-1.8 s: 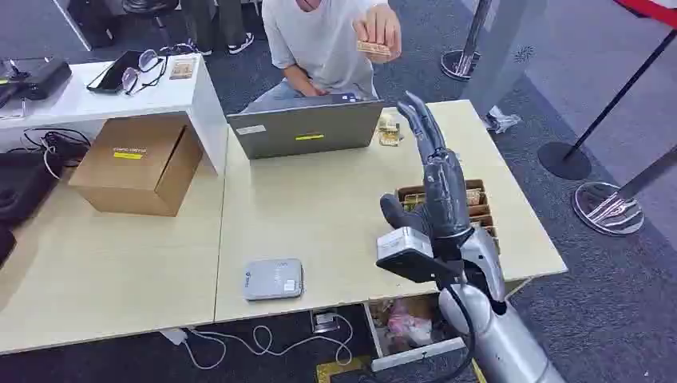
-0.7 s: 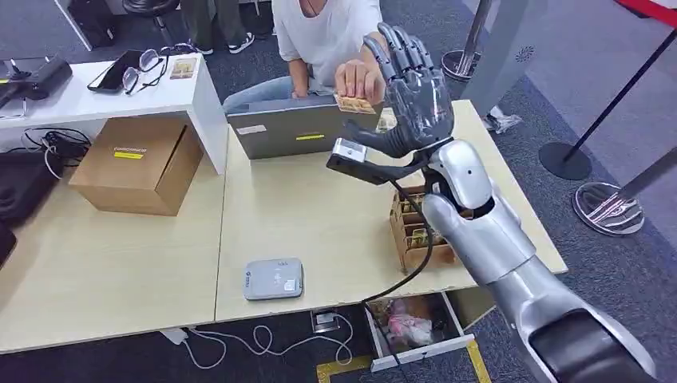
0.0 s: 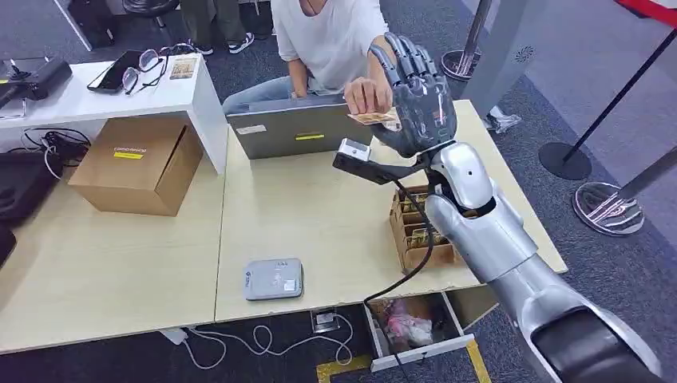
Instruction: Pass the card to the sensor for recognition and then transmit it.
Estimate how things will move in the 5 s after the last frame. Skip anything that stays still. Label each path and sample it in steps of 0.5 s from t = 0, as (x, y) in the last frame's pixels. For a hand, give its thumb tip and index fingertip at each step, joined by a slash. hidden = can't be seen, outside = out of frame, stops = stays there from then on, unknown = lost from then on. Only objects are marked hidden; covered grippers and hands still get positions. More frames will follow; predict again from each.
yellow printed card: (372, 117) (383, 114) (388, 112) (384, 106) (383, 97) (382, 102) (370, 124) (339, 162) (305, 202) (289, 214) (290, 252)
robot hand: (371, 125)/(372, 48) (376, 126)/(376, 48) (381, 124)/(382, 47) (380, 111)/(377, 69) (381, 100)/(376, 91) (379, 99)/(378, 90) (373, 122)/(374, 107) (346, 158)/(345, 141) (314, 197)/(309, 180) (297, 207)/(290, 190) (299, 245)/(294, 226)
human hand on the right: (349, 106)/(354, 113) (361, 104)/(367, 111) (367, 102)/(373, 110) (364, 98)/(371, 109) (362, 91)/(369, 106) (371, 58)/(380, 24) (303, 67)/(301, 66) (289, 81)/(286, 86) (289, 96)/(287, 102) (284, 94)/(282, 100) outside

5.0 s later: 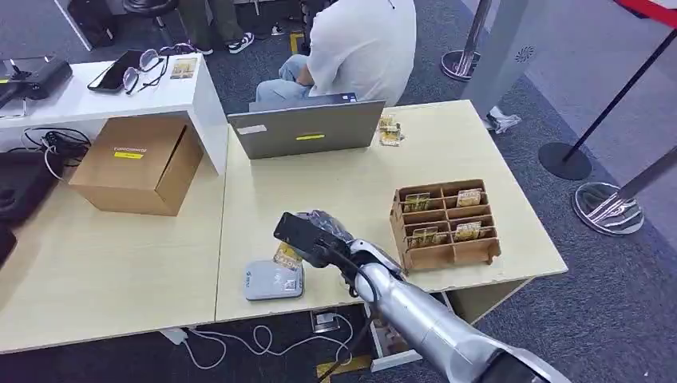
yellow printed card: (290, 252) (292, 263) (295, 275) (303, 275) (295, 275) (289, 276) (286, 277) (282, 278) (278, 279) (281, 278) (285, 277)
robot hand: (299, 245)/(294, 226) (299, 258)/(298, 240) (299, 270)/(301, 253) (309, 269)/(312, 254) (302, 268)/(304, 252) (296, 269)/(298, 253) (293, 269)/(295, 253) (289, 269)/(292, 253) (284, 270)/(286, 254) (288, 269)/(289, 253) (291, 269)/(292, 252)
human hand on the right: outside outside outside (287, 96)/(285, 103) outside outside outside outside (285, 91)/(280, 97) (323, 66)/(313, 75) (362, 41)/(345, 53)

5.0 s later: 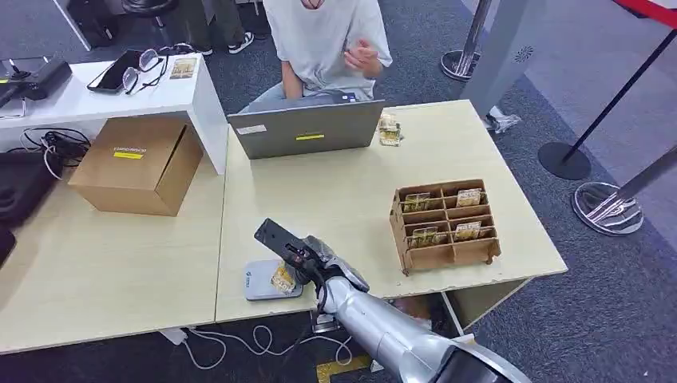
yellow printed card: (285, 277) (276, 267) (261, 236) (251, 217) (246, 135) hidden hidden hidden hidden hidden (415, 78)
robot hand: (291, 269)/(292, 252) (283, 259)/(281, 239) (266, 233)/(259, 217) (249, 216)/(242, 201) (246, 138)/(239, 120) (270, 114)/(262, 97) (294, 91)/(285, 74) (307, 77)/(295, 52) (304, 77)/(286, 30) (300, 92)/(303, 24) (303, 108)/(325, 25)
human hand on the right: (362, 41)/(345, 53) (396, 72)/(396, 79) (409, 81)/(423, 83) (352, 35)/(344, 30) (342, 40)/(309, 75) (332, 48)/(304, 72) (322, 55)/(298, 69) (323, 56)/(302, 65) (338, 48)/(320, 59) (378, 58)/(379, 62) (417, 71)/(432, 72)

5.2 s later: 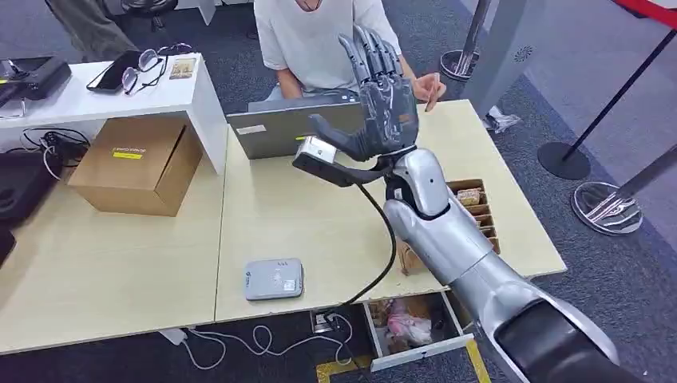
yellow printed card: (433, 94) hidden (423, 116) (429, 116) (433, 118) (437, 117) (442, 116) (444, 117) (440, 118) (431, 124) (422, 132)
robot hand: (313, 117)/(342, 38) (364, 158)/(385, 77) (395, 221)/(432, 147) (407, 231)/(426, 165) (414, 227)/(422, 168) (423, 220)/(425, 161) (432, 223)/(432, 164) (440, 239)/(437, 182) (439, 250)/(429, 197) (435, 236)/(418, 192) (425, 222)/(406, 187)
human hand on the right: (433, 81)/(444, 88) (428, 114)/(437, 128) (421, 112)/(431, 110) (429, 109)/(438, 110) (432, 110)/(441, 110) (434, 113)/(444, 110) (438, 116)/(447, 110) (440, 115)/(450, 108) (438, 114)/(448, 111) (433, 124)/(443, 121) (420, 121)/(432, 123)

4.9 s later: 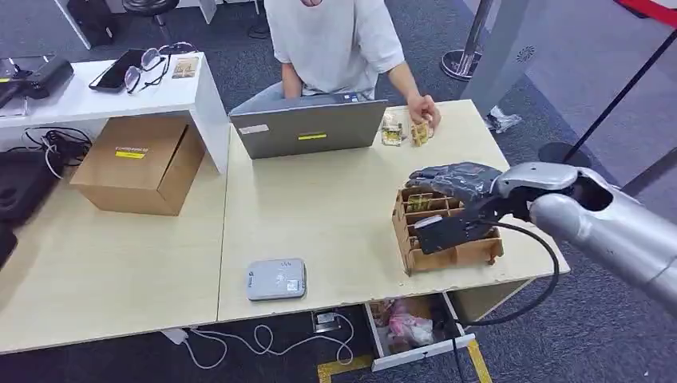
robot hand: (425, 220)/(406, 184) (423, 231)/(404, 197) (428, 244)/(414, 209) (435, 258)/(424, 223) (437, 256)/(428, 221) (437, 250)/(429, 215) (438, 245)/(431, 211) (449, 244)/(442, 210) (455, 245)/(450, 211) (454, 244)/(448, 212) (452, 239)/(446, 210)

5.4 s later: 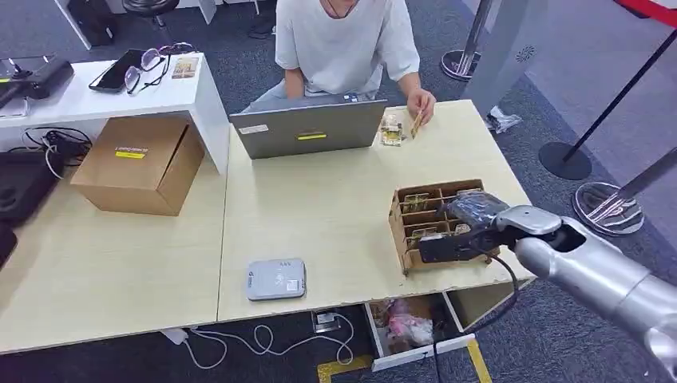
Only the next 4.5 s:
robot hand: (450, 235)/(443, 208) (458, 235)/(452, 208) (466, 236)/(462, 208) (472, 236)/(467, 207) (476, 235)/(471, 207) (479, 235)/(474, 207) (480, 238)/(475, 212) (479, 243)/(475, 219) stops

